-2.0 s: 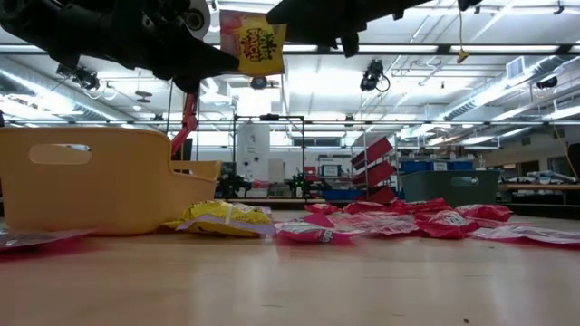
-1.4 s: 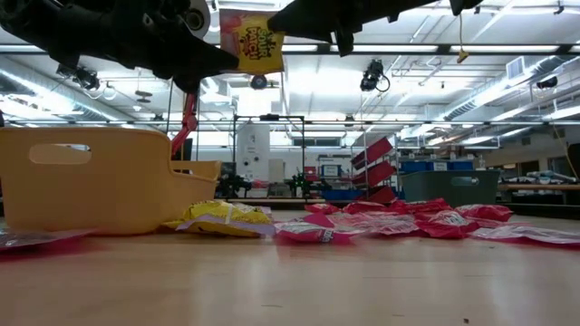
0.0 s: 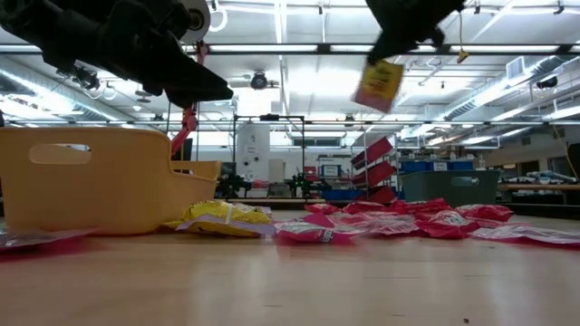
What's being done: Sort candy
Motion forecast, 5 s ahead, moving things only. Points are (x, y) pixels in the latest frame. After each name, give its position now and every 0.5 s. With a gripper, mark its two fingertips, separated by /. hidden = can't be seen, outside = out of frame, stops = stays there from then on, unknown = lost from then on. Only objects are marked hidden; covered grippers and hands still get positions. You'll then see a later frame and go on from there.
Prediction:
yellow Sour Patch candy packet: (379, 86) (454, 130) (438, 152) (437, 173) (452, 184) (460, 187) hidden hidden hidden hidden hidden
robot's left gripper: (232, 95)/(226, 87) (232, 95)/(226, 87) (231, 98)/(224, 90) (228, 105)/(221, 98) (228, 105)/(221, 98) (228, 105)/(221, 98) (228, 105)/(221, 98) (223, 110)/(216, 100) (220, 100)/(210, 88) (234, 69)/(224, 58) (221, 56)/(209, 44)
robot's right gripper: (371, 64)/(371, 64) (439, 114)/(439, 114) (427, 138)/(427, 138) (427, 160)/(427, 160) (441, 177)/(441, 177) (445, 180)/(448, 180) (433, 169)/(442, 169) (383, 116)/(389, 119) (341, 49)/(344, 58) (292, 71)/(295, 80) (249, 118)/(255, 120)

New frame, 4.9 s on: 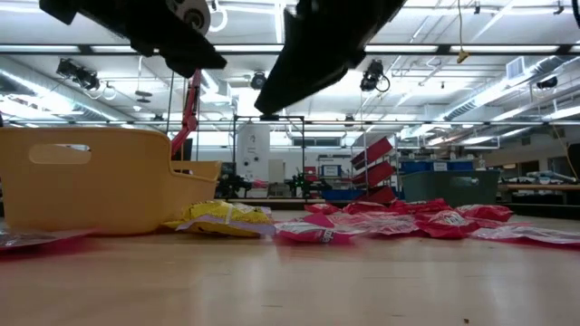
yellow Sour Patch candy packet: (227, 219) (227, 219) (227, 219) (230, 219) (233, 219) (236, 218) (240, 214) hidden hidden hidden hidden
red candy packet with white lettering: (314, 232) (314, 232) (314, 232) (317, 232) (321, 232) stops
robot's left gripper: (224, 63)/(213, 51) (197, 51)/(182, 36) (170, 27)/(152, 6) (156, 24)/(139, 4) (156, 34)/(141, 17) (157, 36)/(143, 19) (158, 36)/(144, 19) (173, 23)/(157, 7) outside outside outside
robot's right gripper: (260, 112)/(265, 114) (241, 153)/(248, 153) (244, 162)/(251, 159) (230, 173)/(238, 169) (239, 201)/(247, 196) (252, 221)/(259, 215) (255, 219)/(256, 218) (249, 67)/(249, 68) outside outside outside

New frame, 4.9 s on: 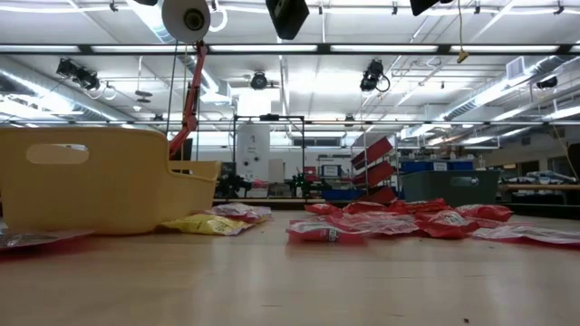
yellow Sour Patch candy packet: hidden (192, 0) (199, 10) (221, 14) (233, 11) (239, 8) (234, 16) (229, 17) (232, 4) (235, 2) (237, 0)
robot's left gripper: outside outside (176, 2)/(176, 2) (203, 8)/(203, 8) (215, 3)/(215, 3) outside (210, 21)/(210, 21) (201, 15)/(201, 15) outside outside outside

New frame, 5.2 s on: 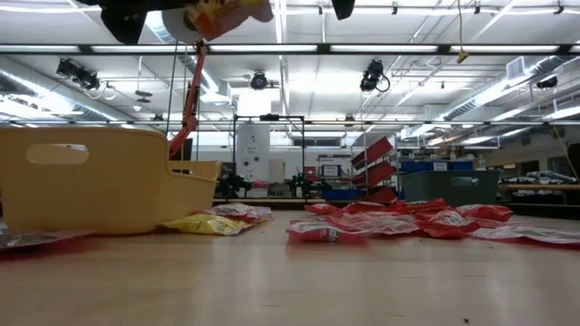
yellow Sour Patch candy packet: (231, 5) (227, 7) (237, 14) (237, 15) (238, 15) (236, 13) (242, 5) (246, 2) (245, 0) (255, 6) (322, 36)
robot's left gripper: outside (197, 1)/(197, 1) (213, 14)/(213, 14) (224, 11)/(224, 11) (219, 9)/(219, 9) (205, 17)/(205, 17) (213, 0)/(213, 0) outside outside (218, 6)/outside (208, 44)/(210, 40)
robot's right gripper: outside outside outside outside outside outside outside outside outside outside (344, 33)/(344, 33)

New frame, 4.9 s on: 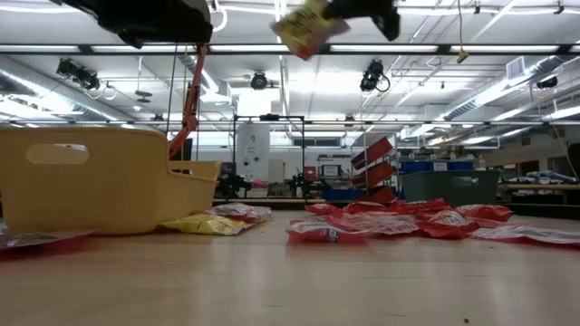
yellow Sour Patch candy packet: (309, 28) (375, 70) (398, 100) (418, 131) (427, 148) (437, 164) hidden hidden hidden hidden hidden
robot's left gripper: (209, 39)/(211, 34) (223, 67)/(228, 70) (246, 102)/(249, 107) (243, 120)/(246, 125) (248, 118)/(249, 119) (237, 108)/(240, 108) (229, 108)/(232, 108) (226, 110)/(229, 108) (226, 110)/(229, 109) (226, 111)/(229, 109) (235, 104)/(236, 100)
robot's right gripper: (326, 19)/(326, 19) (384, 62)/(384, 62) (404, 92)/(404, 92) (424, 122)/(424, 122) (434, 135)/(434, 135) (437, 151)/(437, 151) (442, 164)/(442, 164) (443, 174)/(443, 174) (438, 171)/(443, 173) (449, 166)/(455, 167) (402, 120)/(406, 122)

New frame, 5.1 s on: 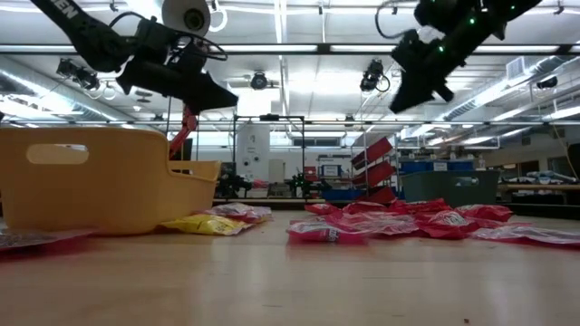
robot's left gripper: (237, 102)/(238, 99) (245, 104)/(246, 100) (240, 115)/(243, 110) (235, 125)/(238, 121) (232, 132)/(235, 127) (230, 133)/(233, 129) (230, 134)/(233, 130) (230, 134)/(233, 130) (230, 134)/(234, 130) (234, 132)/(237, 127) (236, 131)/(238, 127)
robot's right gripper: (388, 108)/(391, 110) (338, 104)/(340, 106) (305, 128)/(307, 130) (270, 147)/(273, 149) (253, 171)/(258, 172) (254, 192)/(260, 192) (261, 214)/(266, 213) (263, 215)/(264, 215) (270, 197)/(270, 197) (272, 189)/(272, 189) (267, 185)/(272, 186)

